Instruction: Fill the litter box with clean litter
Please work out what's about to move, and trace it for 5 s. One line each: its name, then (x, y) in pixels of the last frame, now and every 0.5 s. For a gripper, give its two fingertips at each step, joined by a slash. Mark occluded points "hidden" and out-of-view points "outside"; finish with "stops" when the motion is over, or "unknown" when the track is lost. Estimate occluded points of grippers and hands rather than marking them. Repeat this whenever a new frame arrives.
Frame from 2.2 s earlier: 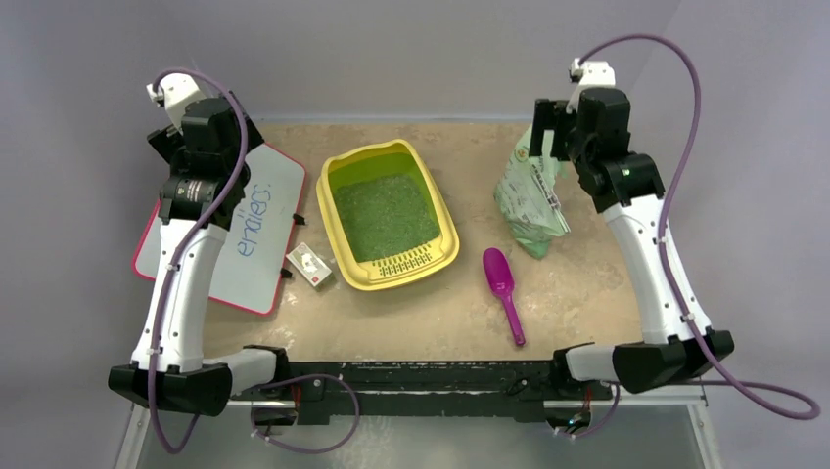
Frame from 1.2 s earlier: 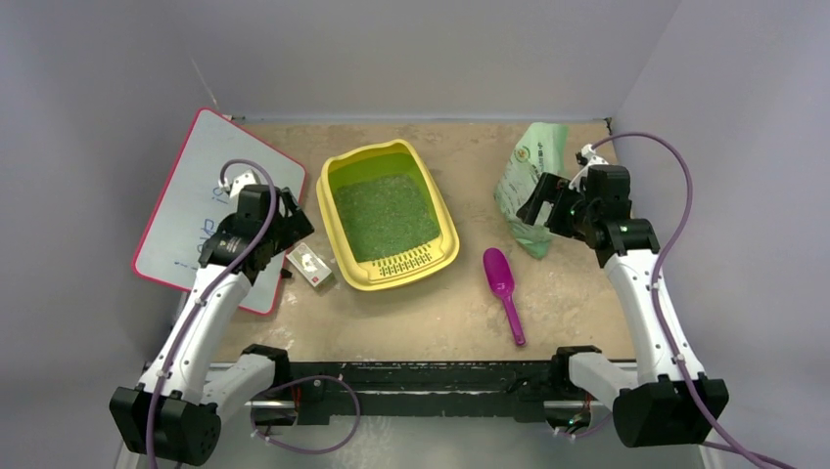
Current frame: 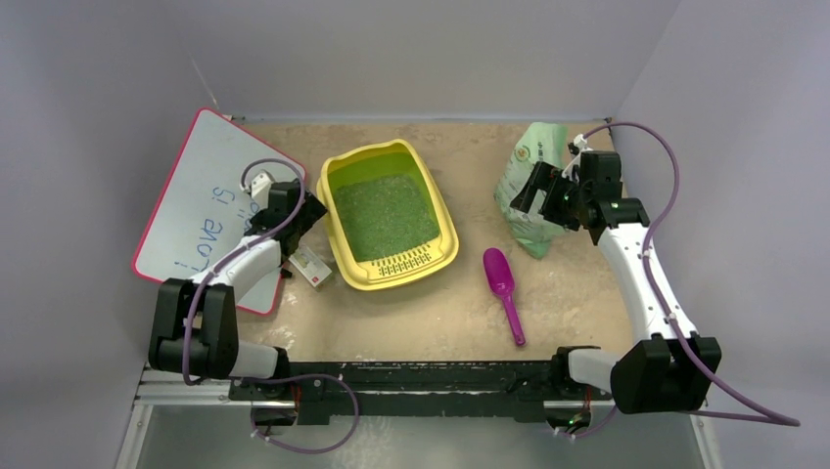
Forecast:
small white box: (309, 264) (311, 264) (310, 264) (307, 266) (300, 272) (292, 277) stops
robot's left gripper: (288, 231)/(316, 207) (278, 246)/(307, 224) (274, 249)/(305, 229) (280, 254)/(309, 233) (281, 273)/(313, 258) (263, 281)/(291, 267) (268, 245)/(299, 226) (298, 230)/(330, 214) (284, 221)/(317, 202) stops
robot's right gripper: (513, 204)/(546, 215) (512, 205)/(545, 217) (512, 206)/(545, 218) (512, 206)/(545, 218) (513, 206)/(546, 218) (513, 207)/(546, 218) (531, 202)/(569, 212) (497, 198)/(529, 198) (441, 217)/(469, 216) (424, 213)/(448, 212) (414, 242)/(437, 240)

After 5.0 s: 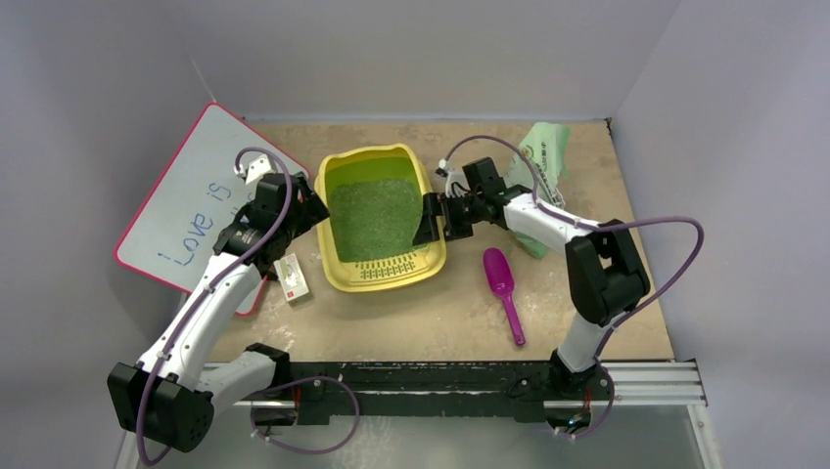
green litter bag: (534, 189) (534, 189) (534, 189) (534, 189) (534, 189) (533, 192) (520, 202) (493, 216) (483, 218) stops
black and white bag clip: (549, 192) (549, 192) hidden (549, 192) (549, 192) (547, 192) (540, 196) (516, 209) (507, 206) stops
robot's left gripper: (287, 225)/(320, 206) (287, 225)/(320, 206) (295, 222)/(329, 206) (299, 221)/(333, 207) (298, 223)/(332, 209) (296, 219)/(331, 205) (297, 218)/(332, 205) (299, 218)/(333, 205) (300, 216)/(334, 203) (308, 213)/(343, 202) (326, 197)/(360, 190)
robot's right gripper: (413, 244)/(436, 241) (416, 251)/(444, 245) (466, 187)/(506, 178) (528, 159)/(570, 157) (519, 166)/(549, 161) (527, 165)/(534, 163) (511, 173)/(511, 173) (473, 198)/(474, 197) (461, 203)/(461, 202) (458, 196)/(465, 176) (494, 187)/(511, 165)

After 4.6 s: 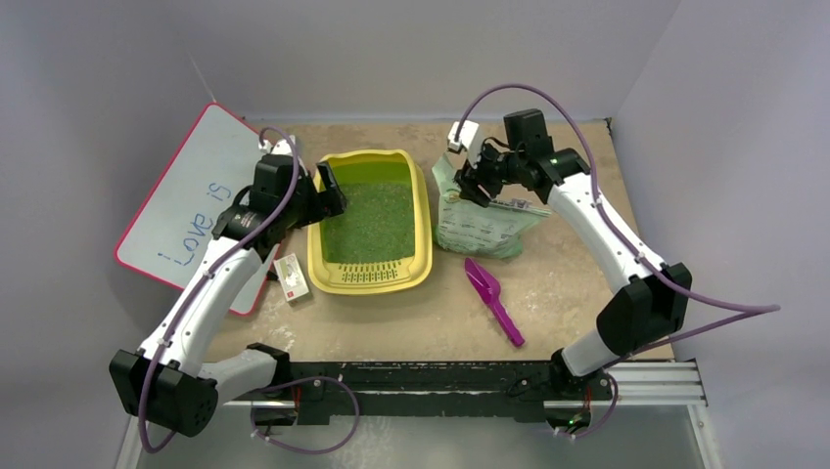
robot's left gripper: (312, 210)/(346, 200) (334, 198)/(368, 193) (355, 196)/(389, 198) (370, 196)/(404, 200) (369, 201)/(403, 205) stops
robot's right gripper: (460, 195)/(469, 173) (506, 195)/(524, 175) (511, 224)/(524, 205) (519, 218)/(525, 205) (517, 214)/(521, 203) (518, 209)/(521, 199) (516, 211)/(521, 196) (520, 201)/(531, 176) (515, 212)/(525, 186) (515, 207)/(519, 197) (516, 207)/(519, 198)

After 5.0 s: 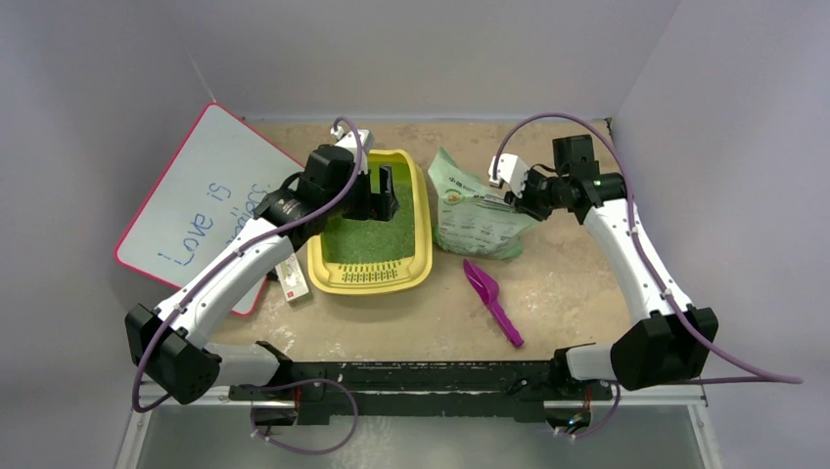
black and white bag clip: (504, 196) (506, 193) (510, 191) (520, 186) (572, 166) (571, 240) (559, 250) stops
robot's left gripper: (363, 201)/(398, 205) (363, 201)/(398, 205) (363, 202)/(398, 207) (364, 203)/(399, 208) (363, 202)/(398, 207) (362, 201)/(397, 207) (360, 200)/(395, 205) (360, 198)/(395, 203) (365, 187)/(402, 191) (401, 160)/(437, 160) (418, 150)/(452, 149)
robot's right gripper: (516, 207)/(519, 198) (519, 205)/(522, 196) (525, 201)/(528, 192) (531, 196)/(534, 187) (600, 168)/(611, 165) (569, 240)/(577, 244) (558, 246)/(567, 251) (576, 236)/(590, 242) (572, 188)/(590, 195) (551, 184)/(571, 194) (540, 216)/(560, 224)

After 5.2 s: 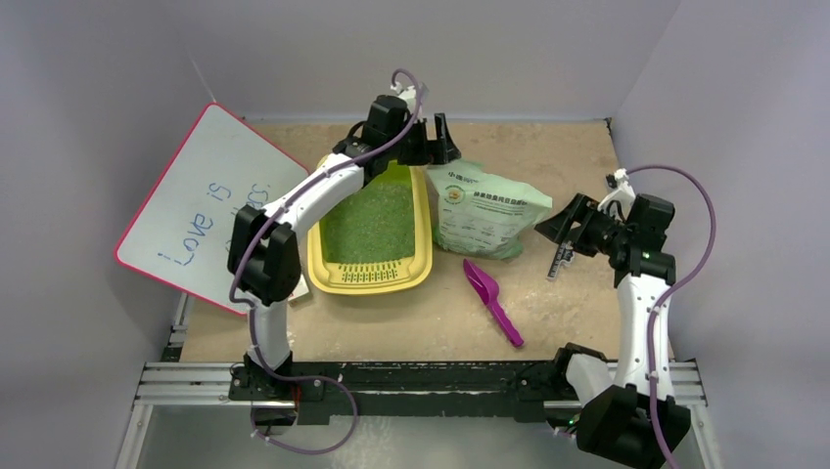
magenta plastic scoop: (492, 299) (492, 299) (492, 299) (492, 299) (492, 299) (492, 299) (492, 299) (492, 299) (484, 303) (472, 294) (462, 264)
robot's left gripper: (430, 155)/(460, 155) (452, 153)/(456, 153) (458, 144)/(459, 144) (450, 142)/(451, 142) (441, 138)/(452, 146) (433, 141)/(449, 149) (416, 134)/(437, 143) (402, 137)/(425, 145) (401, 135)/(424, 144) (398, 135)/(422, 144) (387, 133)/(413, 142)
robot's right gripper: (537, 226)/(558, 233) (534, 232)/(554, 239) (537, 227)/(557, 236) (541, 217)/(561, 226) (524, 244)/(542, 253) (489, 275)/(512, 271) (476, 284)/(504, 280) (474, 305)/(502, 303) (478, 314)/(494, 312) (473, 311)/(481, 309) (453, 281)/(460, 277)

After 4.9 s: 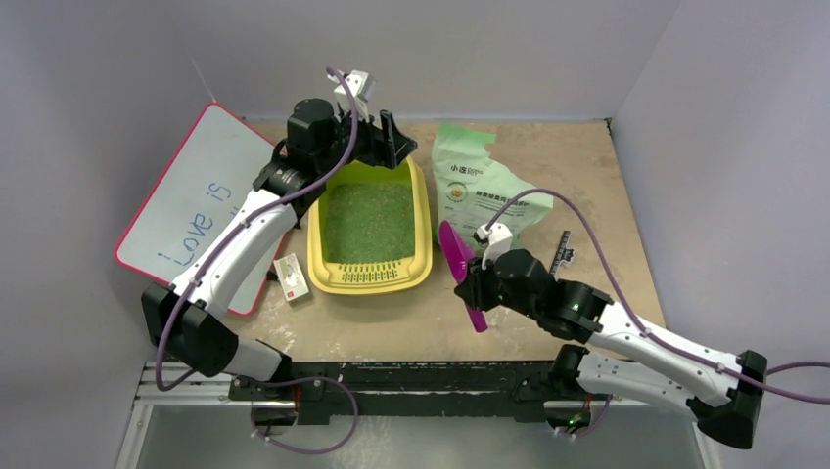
magenta plastic scoop: (462, 272) (464, 215) (437, 214) (440, 224) (442, 226) (441, 224) (440, 221) (442, 210) (452, 180) (454, 162) (458, 165)
robot's left gripper: (390, 134)/(415, 143) (371, 134)/(401, 148) (377, 159)/(400, 181) (390, 189)/(400, 202) (402, 188)/(408, 200) (414, 190)/(418, 194) (416, 190)/(418, 193) (412, 185)/(413, 187) (414, 161)/(415, 162) (412, 153)/(414, 153) (421, 155)/(422, 155)
robot's right gripper: (456, 288)/(464, 284) (459, 237)/(465, 234) (443, 235)/(444, 229) (447, 248)/(447, 243) (448, 249)/(448, 243) (446, 246)/(446, 241) (446, 246)/(446, 241) (447, 235)/(453, 221) (495, 186)/(531, 169) (519, 168)/(536, 169) (515, 175)/(521, 169)

